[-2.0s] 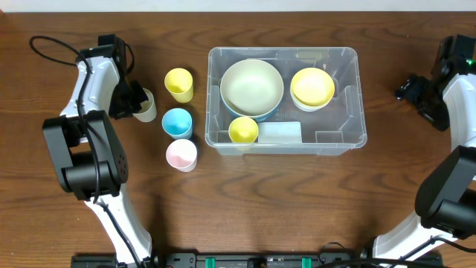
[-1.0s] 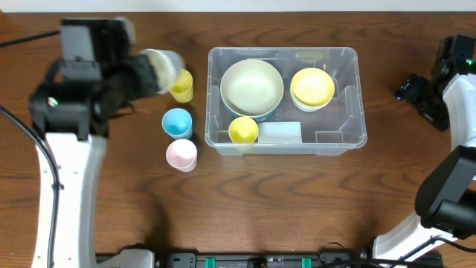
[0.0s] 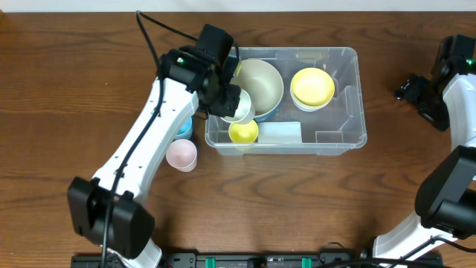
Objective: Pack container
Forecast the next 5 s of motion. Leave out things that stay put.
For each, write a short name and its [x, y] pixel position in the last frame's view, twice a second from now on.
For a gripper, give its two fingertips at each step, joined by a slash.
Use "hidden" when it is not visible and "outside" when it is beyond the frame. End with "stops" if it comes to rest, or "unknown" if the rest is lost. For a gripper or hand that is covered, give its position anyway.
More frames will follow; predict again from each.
cream cup: [239, 106] [238, 115] [240, 118] [240, 121] [242, 127] [243, 131] stops
robot's left gripper: [226, 108]/[227, 108] [226, 115]/[226, 116] [228, 117]/[229, 117] [228, 122]/[229, 122] [224, 121]/[233, 123] [200, 92]/[222, 96] [134, 98]/[158, 93] [141, 120]/[162, 114] [144, 125]/[165, 118] [147, 133]/[167, 126] [158, 130]/[162, 128]

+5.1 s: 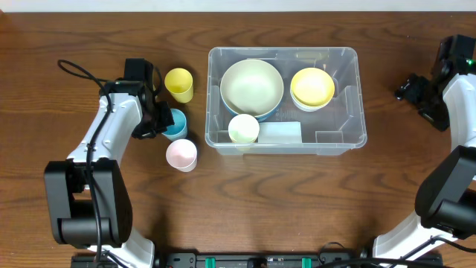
blue cup: [174, 125] [191, 118] [208, 110] [233, 113] [241, 122] [245, 127] stops
robot's left gripper: [160, 128]/[161, 128] [152, 126]/[153, 126] [148, 91]/[149, 91] [221, 110]/[222, 111] [227, 118]/[227, 119] [220, 117]/[235, 121] [196, 86]/[230, 93] [134, 73]/[172, 67] [139, 85]/[172, 79] [147, 93]/[174, 88] [162, 91]/[163, 91]

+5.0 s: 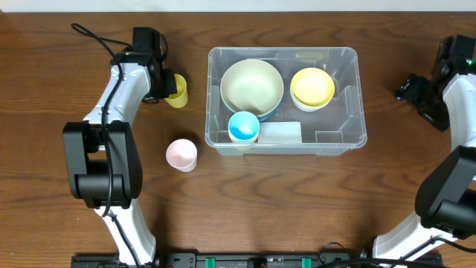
yellow cup: [175, 91] [170, 60] [267, 80] [285, 103] [289, 112] [286, 119] [280, 127] stops
robot's left gripper: [162, 91]/[163, 91] [154, 61]/[155, 61] [253, 73]/[254, 73] [272, 96]/[272, 97] [278, 105]/[279, 106] [275, 112]/[276, 112] [273, 113]/[275, 115] [252, 81]/[280, 94] [113, 87]/[164, 76] [96, 159]/[127, 127] [133, 176]/[159, 146]

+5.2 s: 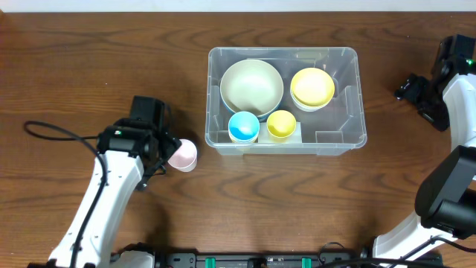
pink cup: [181, 155] [173, 137] [165, 120] [208, 110] [285, 104] [283, 115] [282, 119] stops
robot's left gripper: [143, 175]/[169, 147] [158, 179]/[176, 161] [161, 154]/[162, 154] [186, 63]/[187, 63] [271, 97]/[272, 97] [269, 107]/[271, 107] [263, 108]/[273, 112] [220, 91]/[260, 101] [146, 125]/[194, 122] [139, 141]/[187, 138] [138, 131]/[185, 124]

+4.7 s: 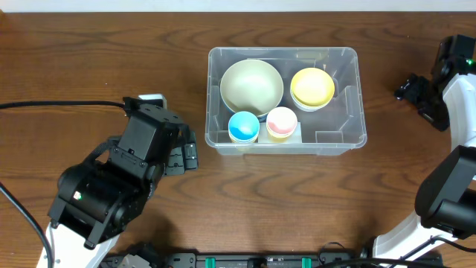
robot's left gripper: [139, 141]/[187, 138] [128, 130]/[170, 117] [128, 148]/[165, 142] [128, 144]/[169, 147] [134, 145]/[175, 149] [137, 148]/[176, 153] stops
robot's right gripper: [402, 98]/[433, 121] [403, 98]/[433, 121] [402, 98]/[433, 121] [402, 98]/[433, 121] [402, 98]/[433, 121] [402, 98]/[433, 121] [402, 98]/[433, 121] [402, 98]/[433, 121] [402, 98]/[433, 121] [384, 70]/[421, 92] [367, 114]/[405, 132]

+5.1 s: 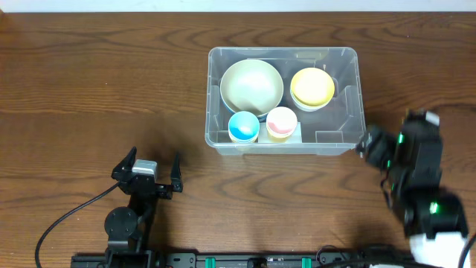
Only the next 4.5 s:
robot's right gripper: [369, 133]/[407, 152] [358, 191]/[393, 209] [365, 147]/[407, 155] [359, 143]/[405, 144] [347, 149]/[390, 148] stops

